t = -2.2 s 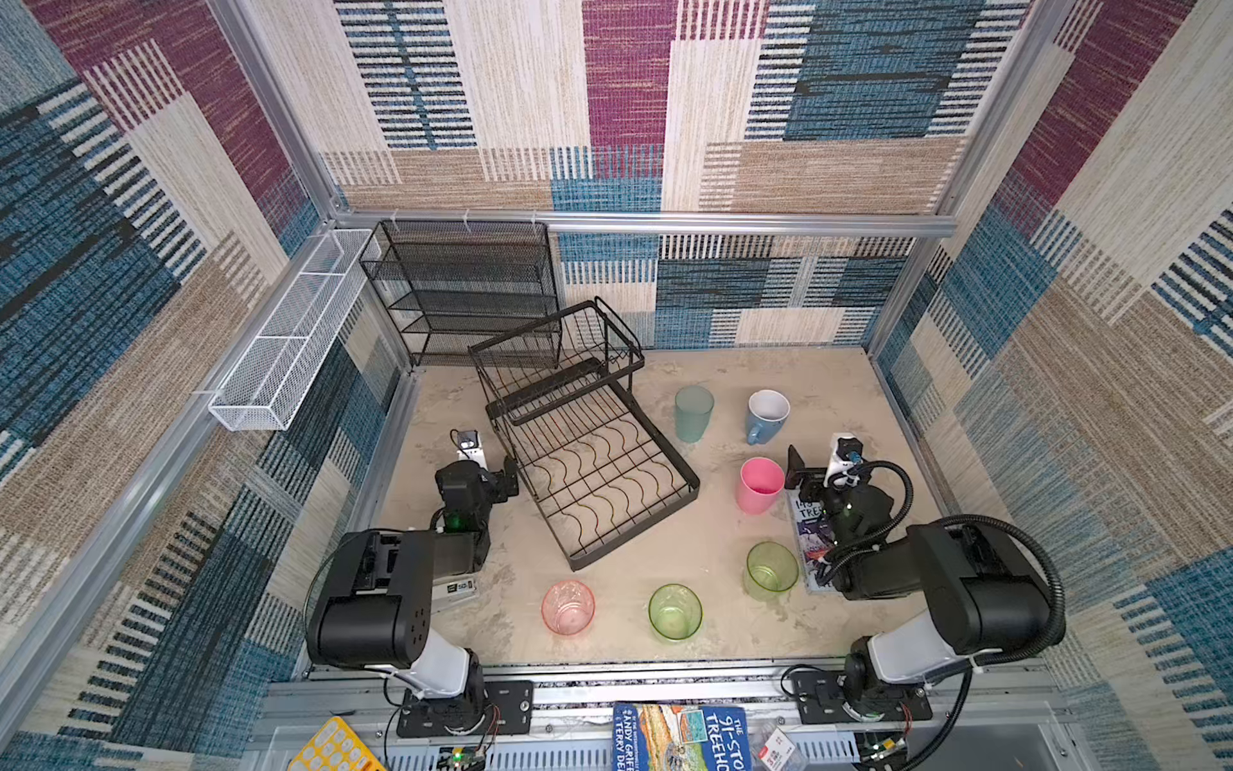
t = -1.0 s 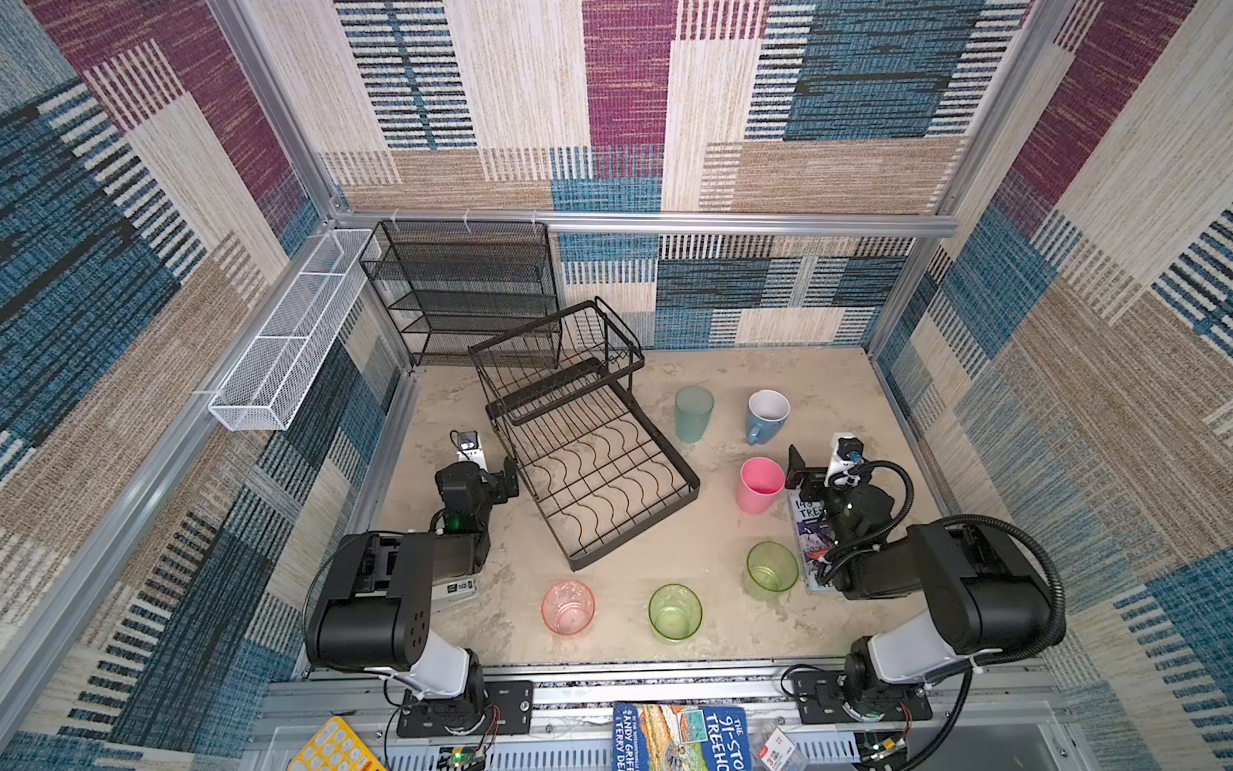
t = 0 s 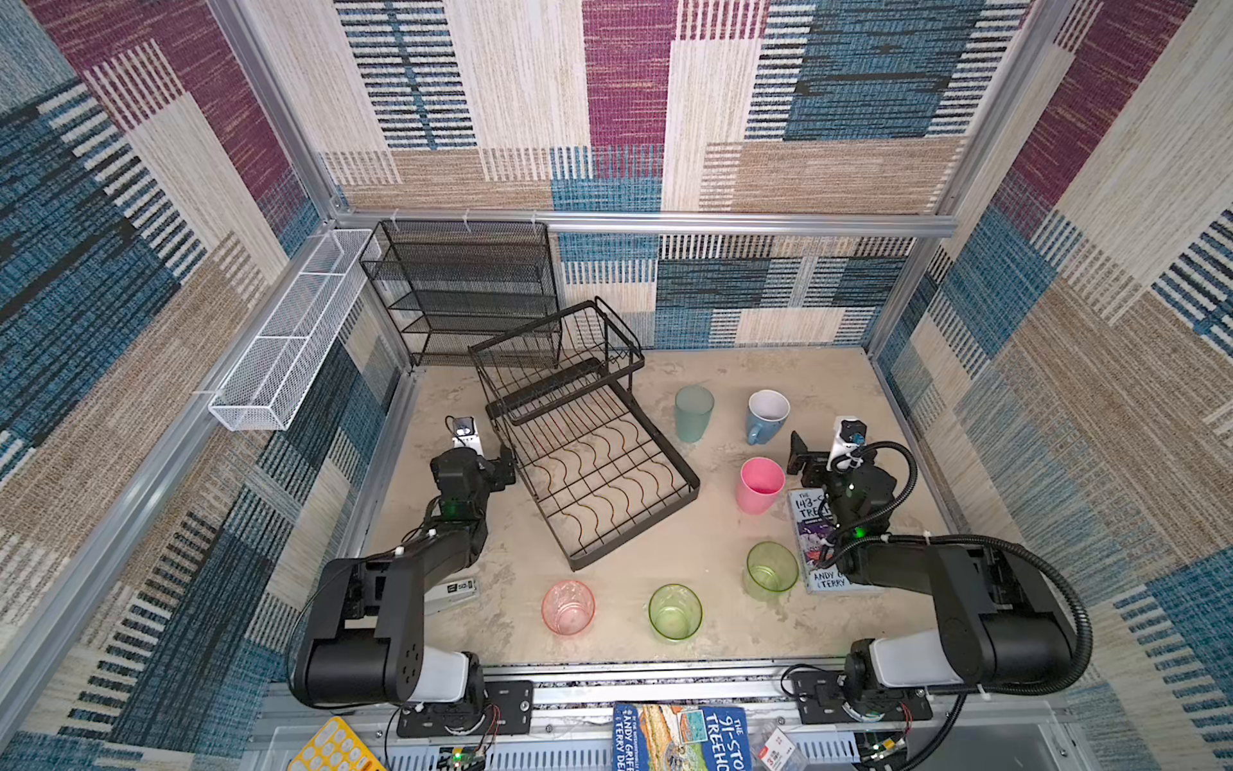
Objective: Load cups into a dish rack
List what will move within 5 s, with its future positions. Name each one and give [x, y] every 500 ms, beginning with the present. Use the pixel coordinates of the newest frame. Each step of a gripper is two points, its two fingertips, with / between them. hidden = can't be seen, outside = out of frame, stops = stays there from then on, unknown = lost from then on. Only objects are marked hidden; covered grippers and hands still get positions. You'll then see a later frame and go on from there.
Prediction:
robot's left gripper: [454, 453]/[503, 448] [441, 463]/[490, 450] [412, 482]/[461, 457] [421, 444]/[468, 423] [463, 401]/[503, 386] [482, 375]/[518, 360] [494, 362]/[529, 349] [536, 368]/[576, 373] [591, 409]/[631, 429] [612, 443]/[650, 467] [612, 459]/[649, 482]
robot's right gripper: [796, 433]/[845, 435] [819, 418]/[870, 430] [801, 382]/[848, 395] [752, 365]/[796, 369] [738, 374]/[782, 375] [740, 377]/[784, 378] [736, 382]/[779, 382] [728, 411]/[765, 408] [734, 425]/[767, 423] [739, 402]/[766, 404] [745, 408]/[771, 411]

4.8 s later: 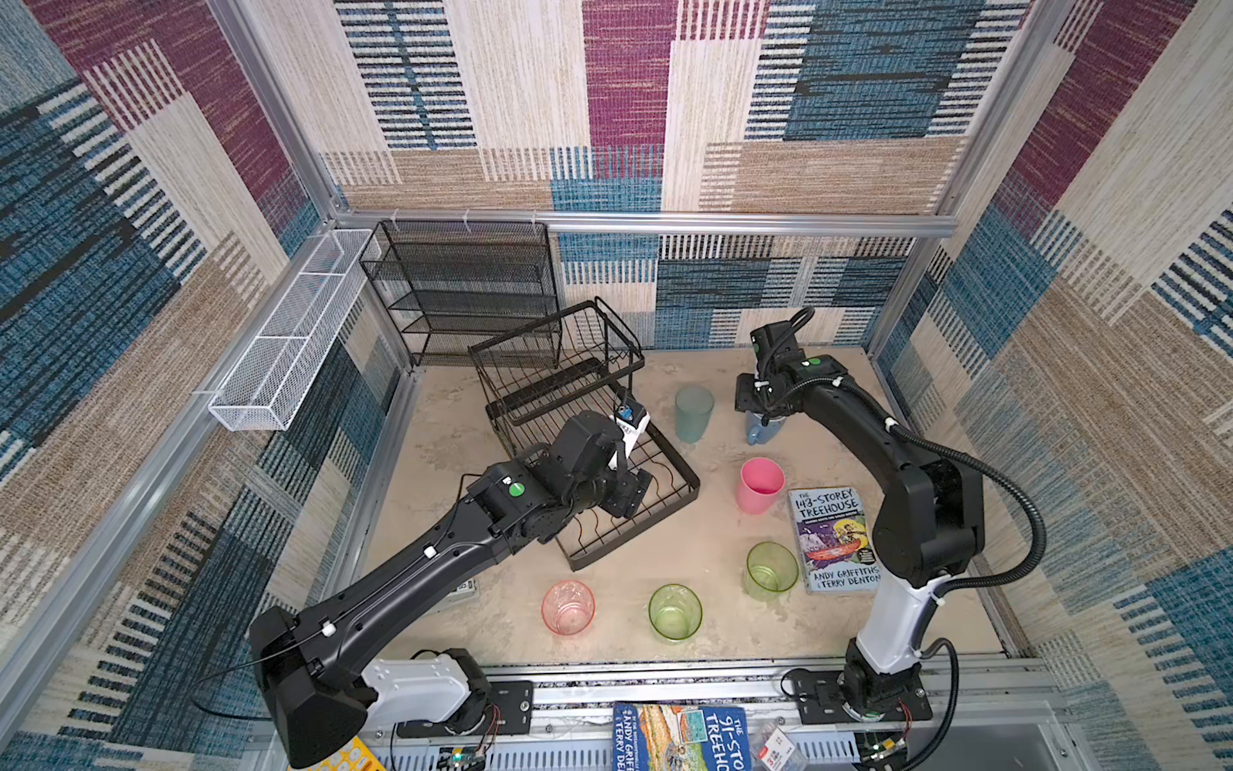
opaque pink cup: [759, 486] [759, 486] [759, 486] [759, 486] [762, 465] [753, 422] [744, 426] [734, 430] [719, 434] [707, 430] [704, 427]
robot's left gripper: [612, 456]/[649, 479] [613, 467]/[650, 490] [616, 472]/[652, 494] [617, 472]/[654, 494] [613, 474]/[652, 489] [632, 490]/[672, 483] [659, 491]/[689, 457] [668, 458]/[682, 412] [680, 434]/[685, 388] [686, 431]/[689, 387] [689, 430]/[690, 391]
robot's right gripper: [740, 398]/[766, 401] [739, 435]/[766, 437] [731, 475]/[754, 476] [734, 480]/[743, 480] [745, 461]/[747, 461] [747, 422]/[749, 422] [745, 431]/[746, 431] [738, 444]/[739, 443] [726, 449]/[727, 448] [714, 446]/[715, 445] [711, 440]/[711, 438]

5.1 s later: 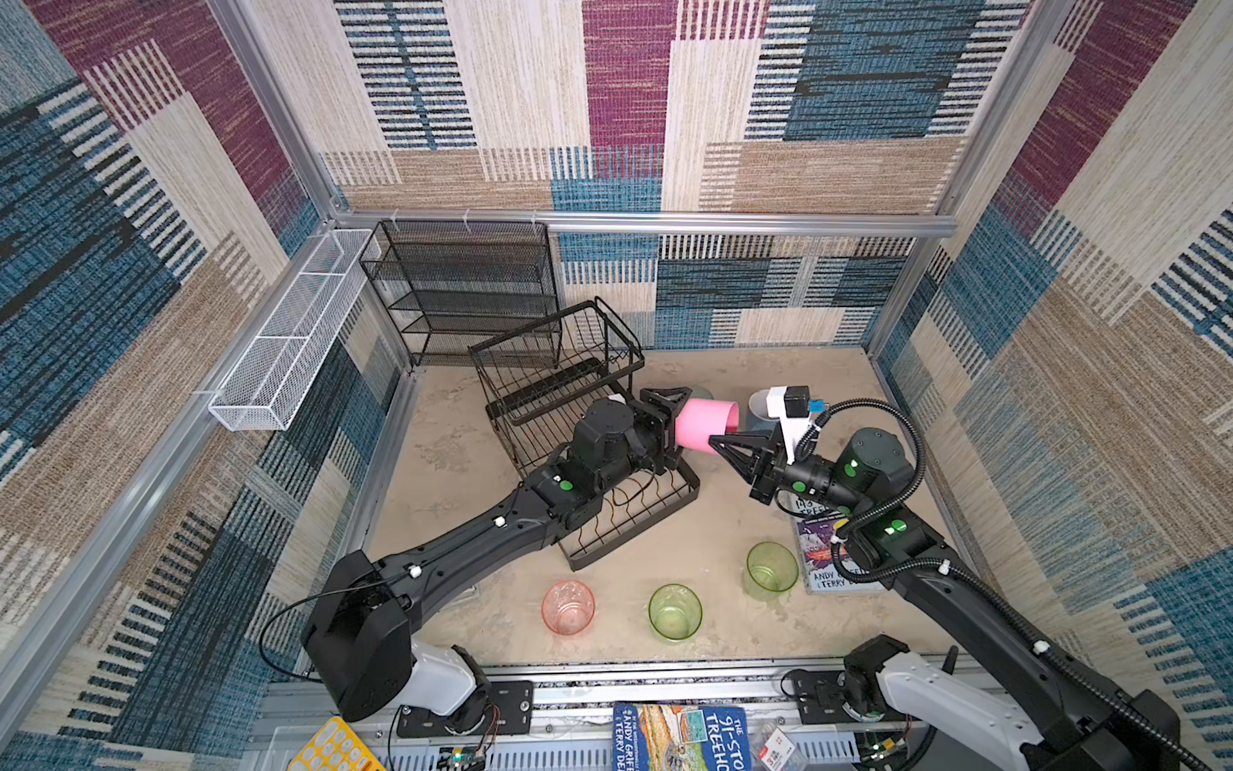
opaque pink cup: [703, 426] [699, 426] [693, 426] [683, 431] [663, 445] [642, 452] [624, 455] [618, 449] [606, 453] [637, 461] [658, 469]
robot's left gripper: [689, 429]/[690, 391] [689, 432]/[691, 389] [691, 432]/[692, 398] [677, 432]/[681, 399] [647, 440]/[665, 415] [621, 436]/[657, 430] [612, 440]/[649, 444] [601, 434]/[637, 435] [590, 439]/[625, 438] [630, 447]/[664, 452] [651, 449]/[685, 457]
robot's right gripper: [711, 439]/[711, 438] [705, 440]/[706, 439] [703, 442]/[703, 441] [703, 442]/[716, 428] [727, 427]/[747, 422] [736, 420]/[759, 416] [744, 428]/[767, 420] [747, 438]/[770, 428] stops

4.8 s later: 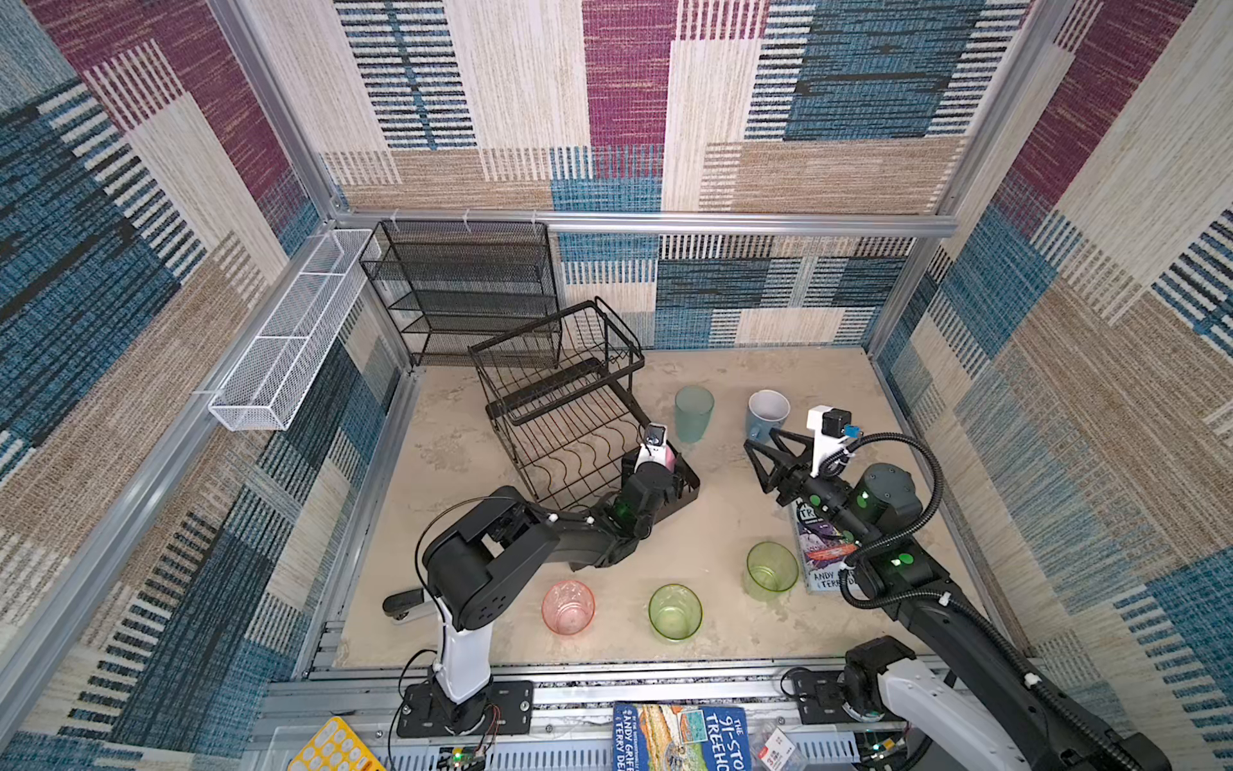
robot's left gripper: [645, 449]/[679, 456] [656, 453]/[689, 462] [652, 454]/[695, 466] [648, 450]/[696, 465] [654, 440]/[703, 456] [659, 427]/[707, 444] [626, 451]/[674, 464] [582, 473]/[631, 481] [574, 480]/[622, 492] stops
robot's right gripper: [746, 443]/[769, 432] [745, 443]/[770, 433] [743, 445]/[776, 430] [744, 443]/[780, 429] [747, 437]/[786, 427] [751, 422]/[790, 421] [723, 409]/[757, 408] [695, 402]/[722, 398] stops

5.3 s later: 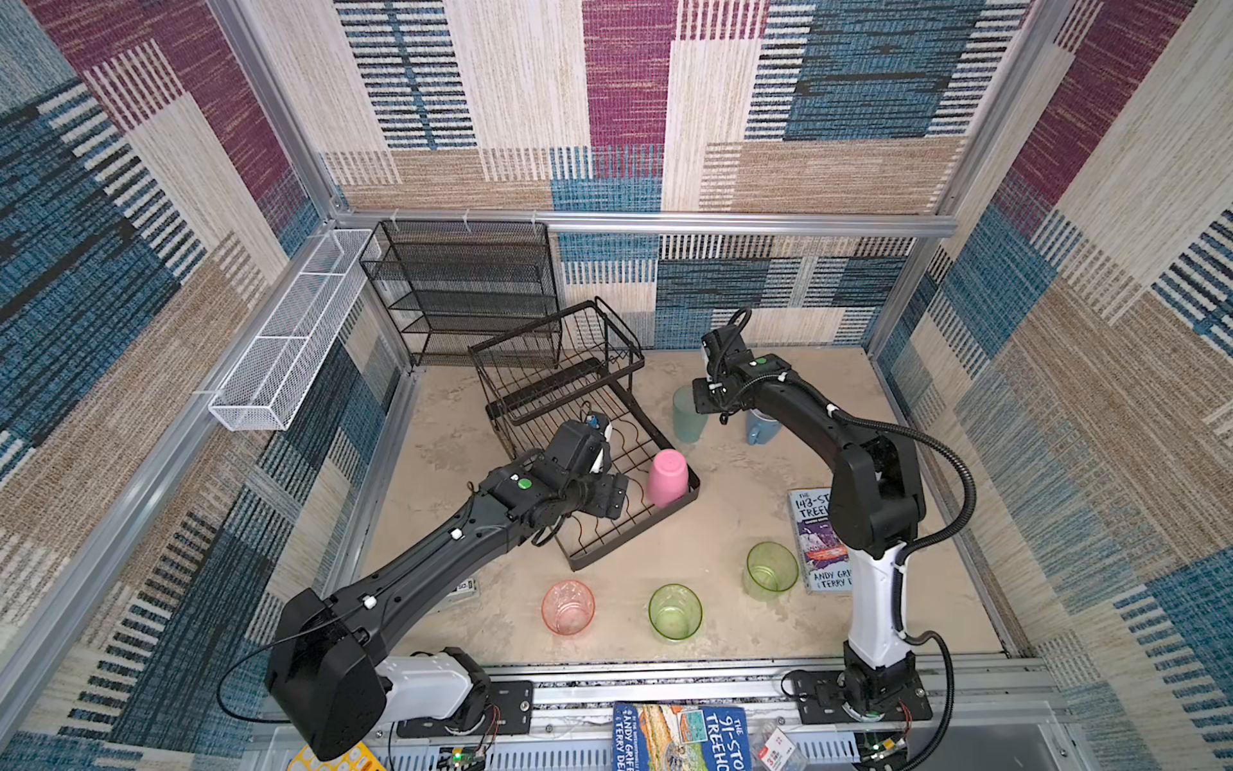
translucent teal cup: [692, 412] [692, 412] [703, 403] [713, 394] [711, 391] [695, 402] [688, 410] [681, 418] stops
robot's left gripper: [579, 476]/[624, 489] [580, 477]/[624, 490] [580, 485]/[626, 493] [586, 484]/[632, 480] [606, 465]/[638, 439] [621, 451]/[632, 410] [623, 444]/[625, 396] [648, 434]/[647, 387] [666, 429]/[664, 382] [683, 429]/[679, 384] [682, 425]/[677, 386]
robot's right gripper: [704, 400]/[713, 399] [708, 401]/[711, 401] [719, 400]/[721, 400] [740, 386]/[743, 386] [736, 387]/[738, 387] [727, 397]/[729, 397] [723, 403]/[725, 402] [718, 410]/[719, 409] stops

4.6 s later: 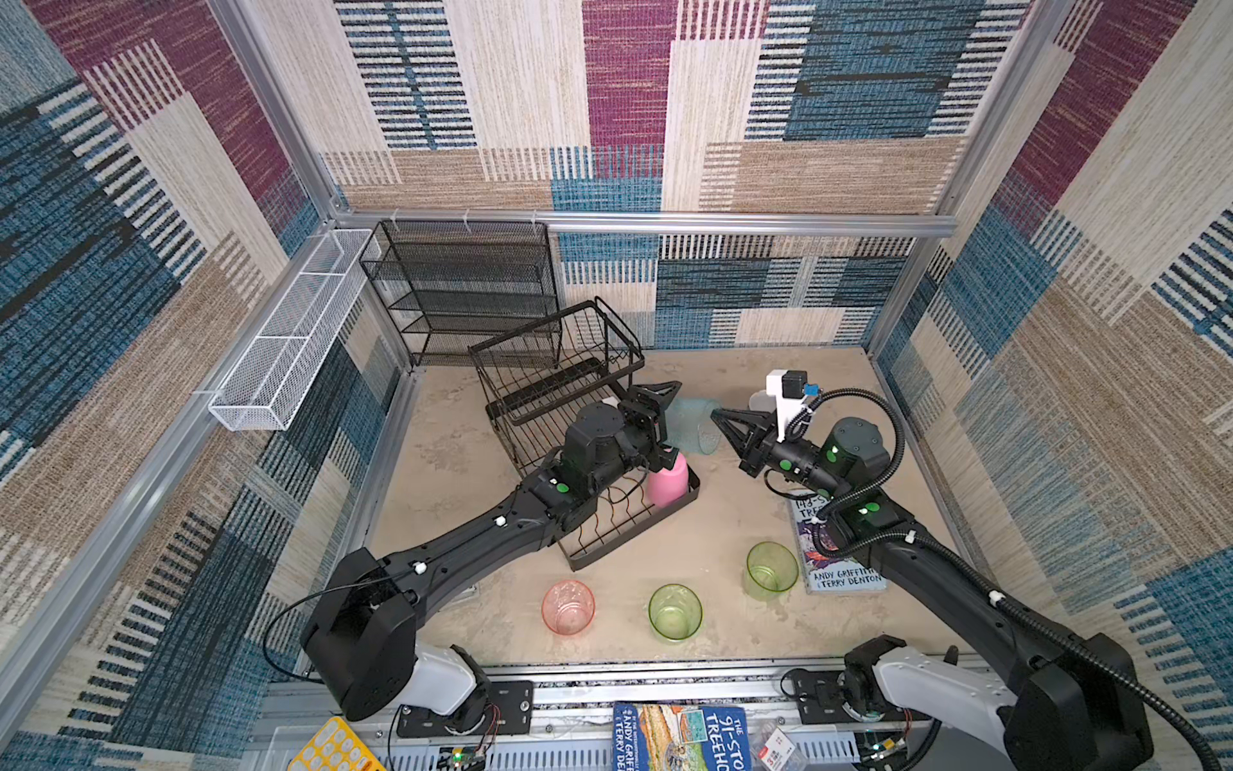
translucent teal cup: [684, 424] [684, 424] [674, 427] [661, 435] [631, 451] [611, 458] [606, 449] [603, 436] [611, 432] stops
robot's left gripper: [683, 428]/[679, 384] [680, 425]/[676, 386] [666, 426]/[665, 390] [647, 429]/[660, 399] [608, 432]/[643, 421] [599, 438]/[637, 439] [599, 430]/[637, 431] [592, 417]/[628, 413] [597, 415]/[632, 411] [598, 407]/[632, 402] [601, 404]/[634, 399]
robot's right gripper: [713, 414]/[714, 413] [712, 414]/[714, 413] [709, 418]/[720, 408] [714, 410]/[729, 402] [717, 407]/[735, 400] [720, 414]/[739, 405] [719, 418]/[738, 409] [716, 423]/[735, 415] stops

